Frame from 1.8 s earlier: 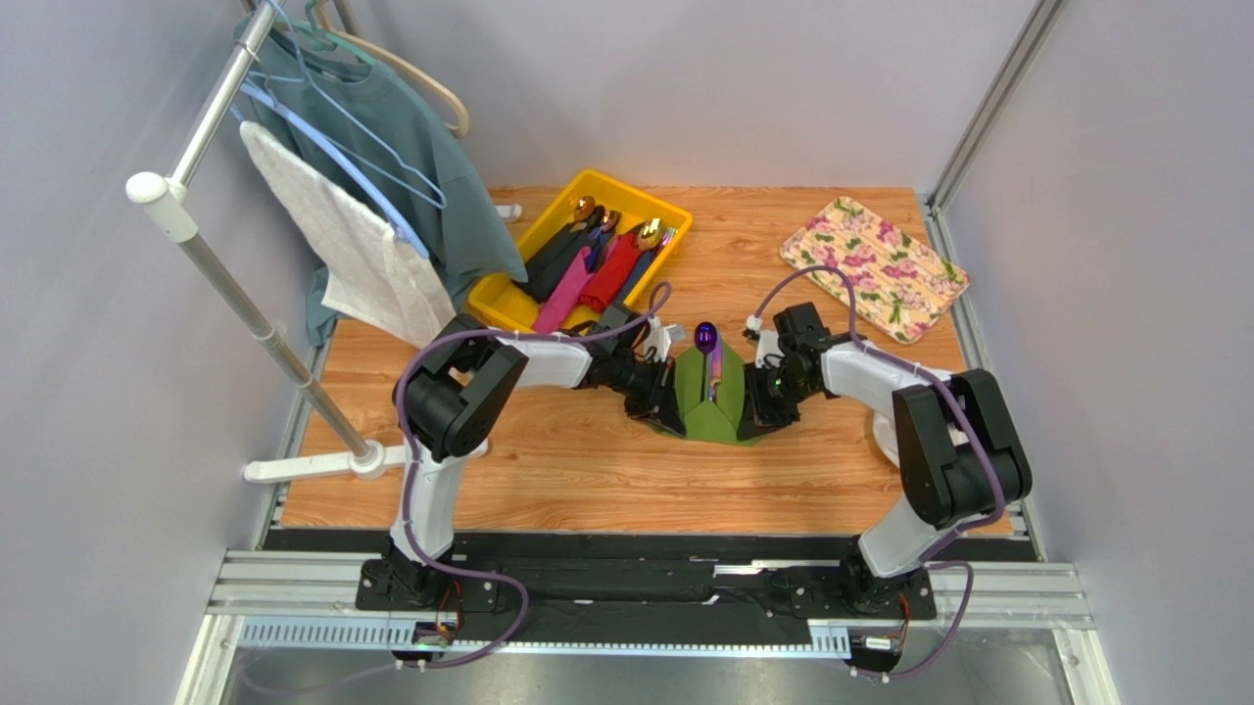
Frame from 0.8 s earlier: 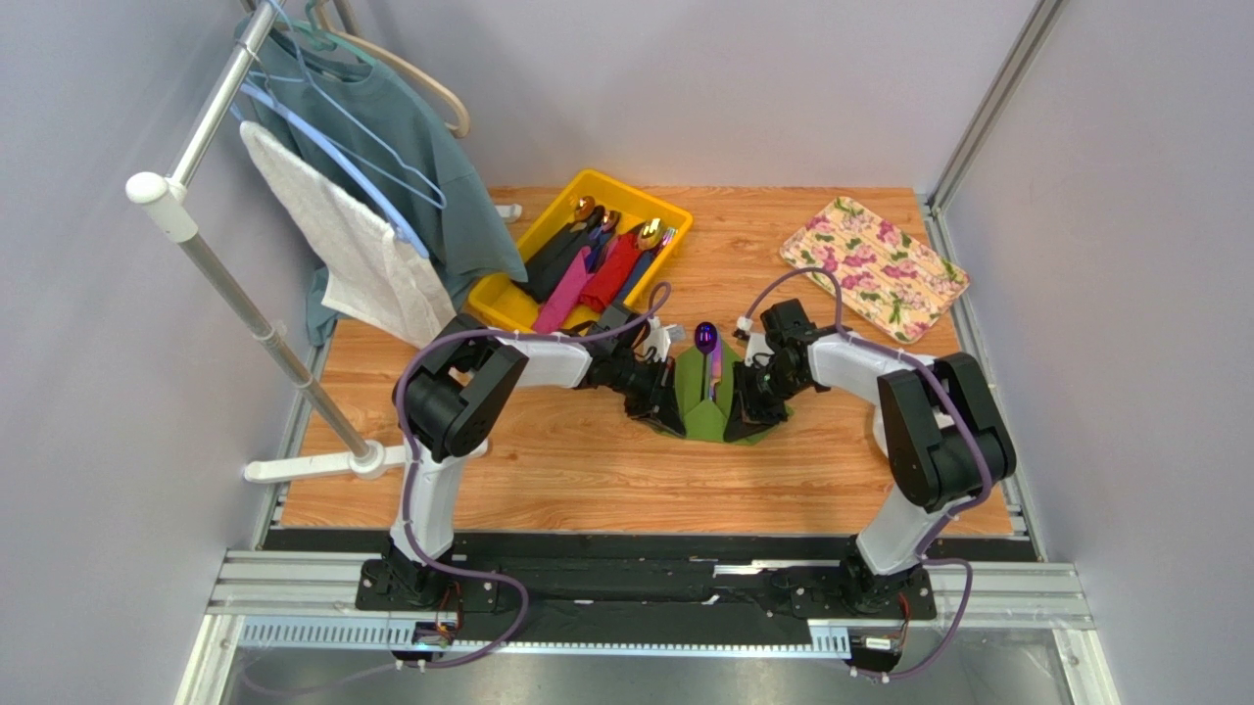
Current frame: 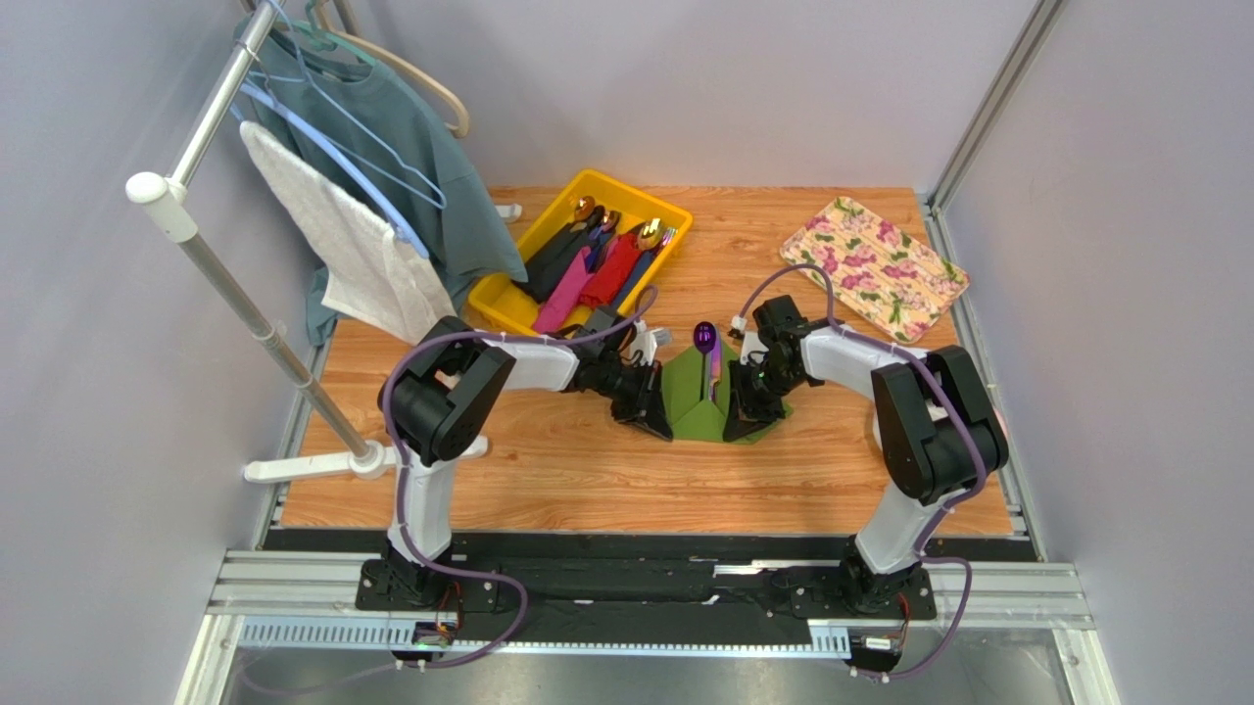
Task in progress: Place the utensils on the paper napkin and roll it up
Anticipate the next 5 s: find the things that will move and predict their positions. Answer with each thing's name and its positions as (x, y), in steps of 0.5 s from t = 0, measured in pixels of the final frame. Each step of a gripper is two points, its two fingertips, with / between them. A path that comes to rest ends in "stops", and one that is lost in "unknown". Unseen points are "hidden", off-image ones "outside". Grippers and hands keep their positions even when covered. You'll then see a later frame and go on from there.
robot's left gripper: (670, 436)/(670, 436) (671, 427)/(671, 427) (686, 423)/(686, 423) (685, 422)/(685, 422) (685, 422)/(685, 422) (701, 408)/(701, 408) (708, 415)/(708, 415) stops
robot's right gripper: (727, 437)/(727, 437) (726, 437)/(726, 437) (726, 437)/(726, 437) (723, 422)/(723, 422) (722, 425)/(722, 425) (723, 425)/(723, 425) (722, 425)/(722, 425) (722, 425)/(722, 425) (722, 426)/(722, 426) (724, 413)/(726, 414) (742, 398)/(784, 406)

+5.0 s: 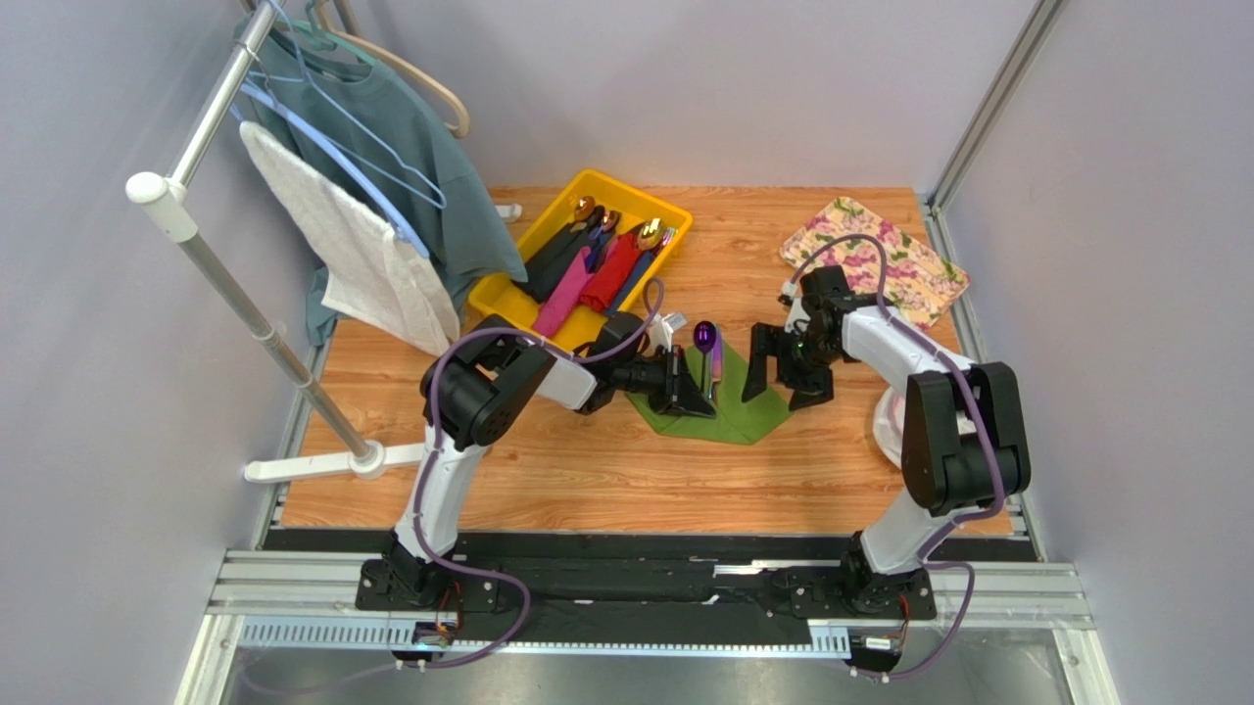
robot's right gripper: (744, 398)/(786, 406) (751, 406)/(795, 418) (724, 398)/(752, 415) (727, 378)/(751, 397) (728, 378)/(745, 395) (723, 381)/(740, 402) (721, 385)/(736, 405) (732, 395)/(740, 403) (722, 393)/(722, 393) stops

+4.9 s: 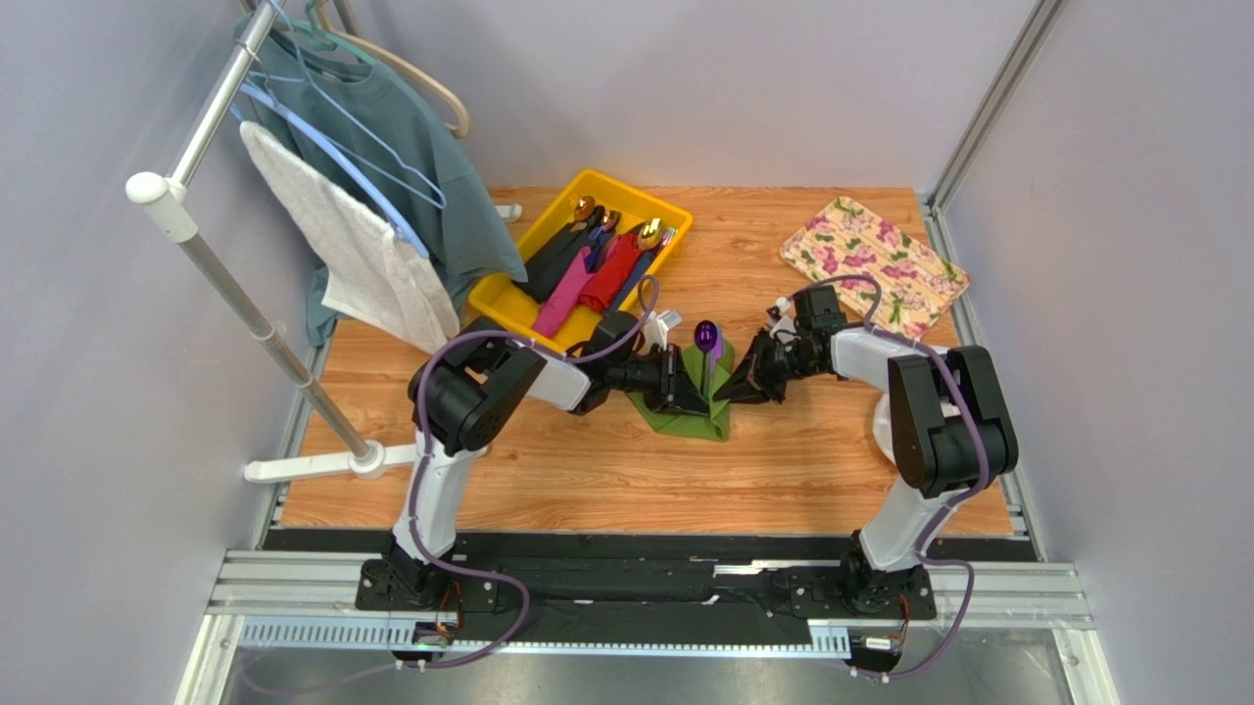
robot's left gripper: (711, 412)/(712, 412) (690, 421)/(690, 421) (688, 422)/(688, 422) (688, 423)/(688, 423) (669, 422)/(672, 421) (653, 395)/(663, 392) (657, 389)/(668, 386) (661, 389)/(672, 385) (665, 397)/(677, 393) (668, 398)/(668, 398) (664, 399)/(664, 399)
robot's right gripper: (715, 396)/(715, 396) (714, 393)/(714, 393) (699, 394)/(699, 394) (691, 396)/(691, 396) (676, 382)/(693, 401) (669, 380)/(690, 403) (677, 390)/(686, 399) (682, 395)/(684, 397) (683, 396)/(683, 397) (684, 392)/(687, 395) (702, 369)/(705, 372)

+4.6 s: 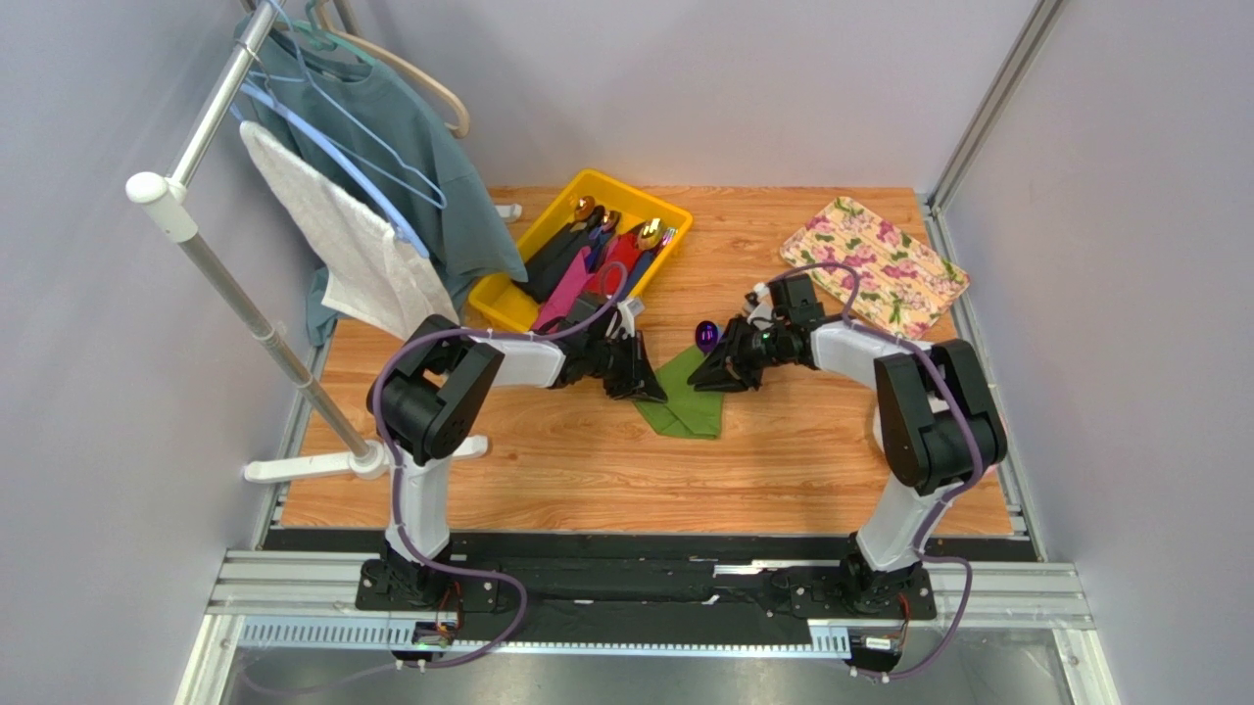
robot's left gripper: (666, 399)/(666, 399) (663, 399)/(663, 399) (663, 398)/(663, 398) (661, 395)/(668, 393) (691, 400)/(691, 400) (692, 413)/(692, 413) stops
robot's right gripper: (690, 380)/(694, 384) (697, 376)/(700, 378) (692, 390)/(693, 391) (692, 393)/(693, 393) (693, 393)/(693, 394) (693, 390)/(695, 391) (698, 363)/(701, 365) (696, 378)/(697, 379) (694, 378)/(695, 378) (694, 377)/(699, 380) (701, 428)/(701, 428)

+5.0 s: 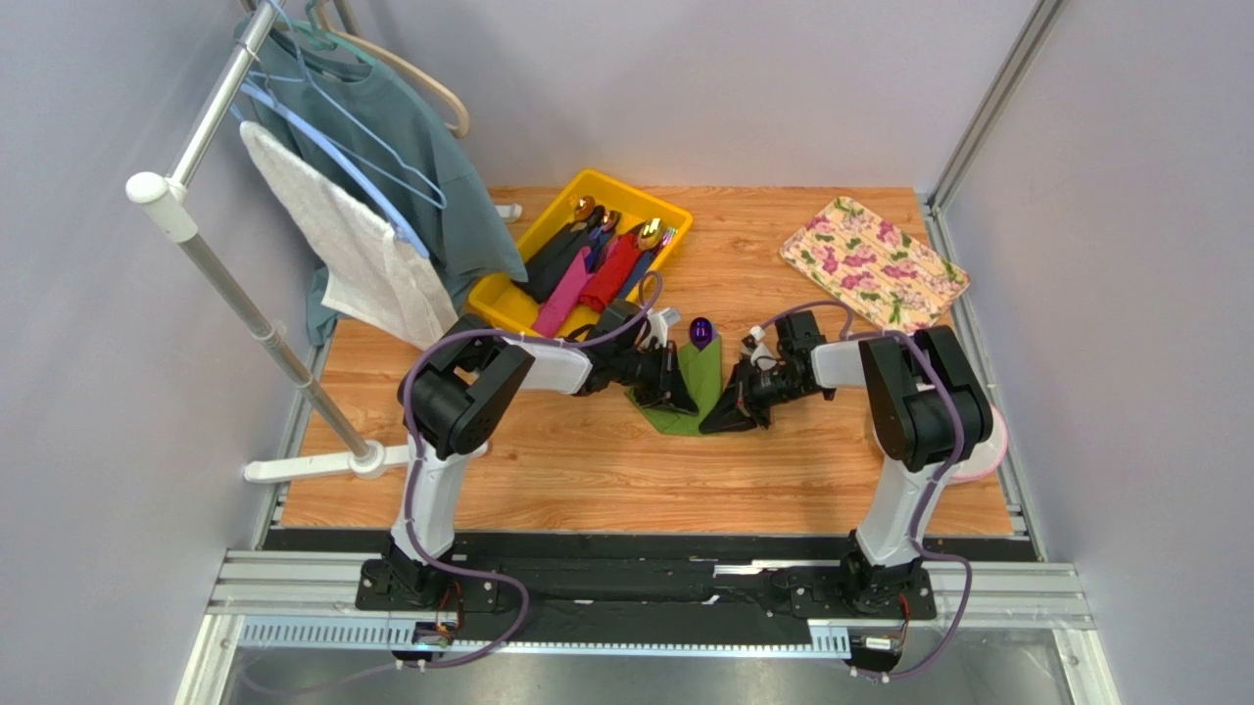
robot's left gripper: (697, 412)/(697, 412) (697, 412)/(697, 412) (696, 411)/(696, 411) (679, 410)/(691, 410) (624, 386)/(652, 381) (626, 391)/(658, 387) (611, 383)/(647, 385) (658, 380)/(682, 377) (642, 395)/(672, 388) (632, 396)/(664, 388) (660, 385)/(685, 379)
robot's right gripper: (701, 427)/(701, 427) (700, 381)/(700, 381) stops

